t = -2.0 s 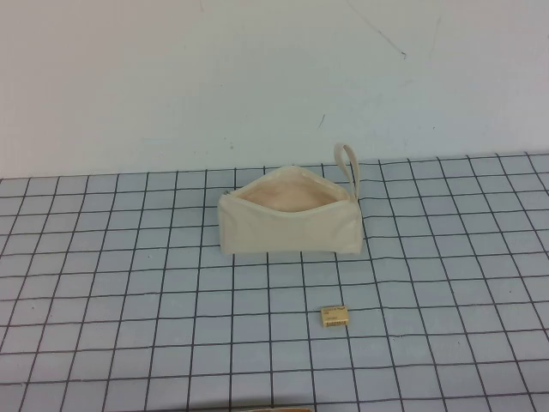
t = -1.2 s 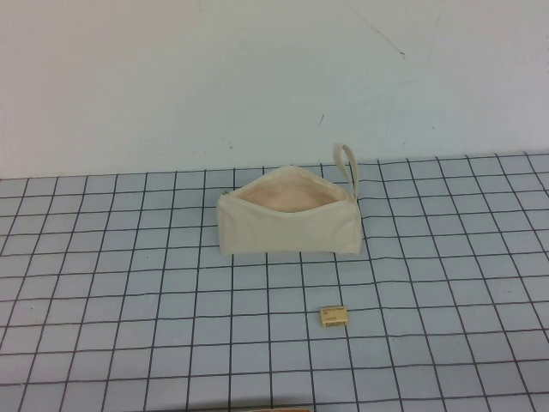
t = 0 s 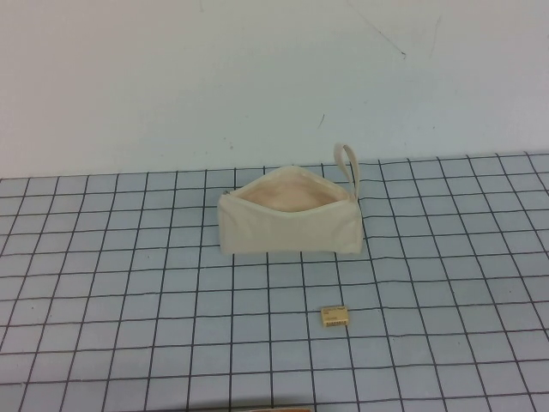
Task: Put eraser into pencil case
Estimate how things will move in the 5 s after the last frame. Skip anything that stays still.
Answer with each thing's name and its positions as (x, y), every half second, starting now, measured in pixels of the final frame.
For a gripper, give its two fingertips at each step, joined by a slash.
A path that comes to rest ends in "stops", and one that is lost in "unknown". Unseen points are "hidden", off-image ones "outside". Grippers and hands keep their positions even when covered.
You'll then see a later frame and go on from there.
small yellow eraser: (335, 316) (335, 316) (335, 316) (335, 316) (335, 316) (334, 316) (331, 318) (329, 319) (323, 314) (302, 283) (281, 203)
robot's right gripper: outside (518, 282)/(546, 266) (398, 327)/(415, 310) (381, 289)/(395, 272) (365, 286)/(370, 260) (333, 346)/(328, 315) (329, 327)/(331, 298) (336, 327)/(339, 299) (341, 331)/(342, 318) (325, 302)/(328, 290) (276, 189)/(283, 176)

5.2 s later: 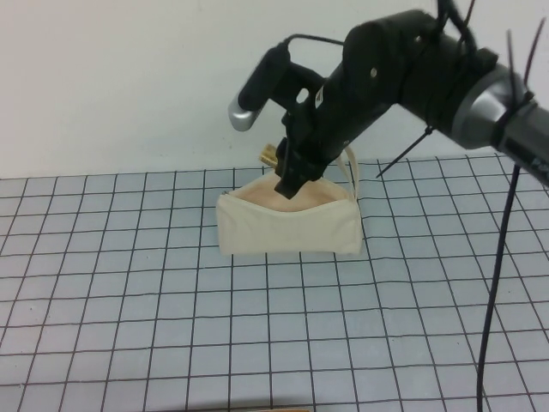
robot's right gripper: (286, 173)/(294, 161) (299, 183)/(317, 163) outside outside (407, 56)/(407, 56) outside outside outside outside outside outside

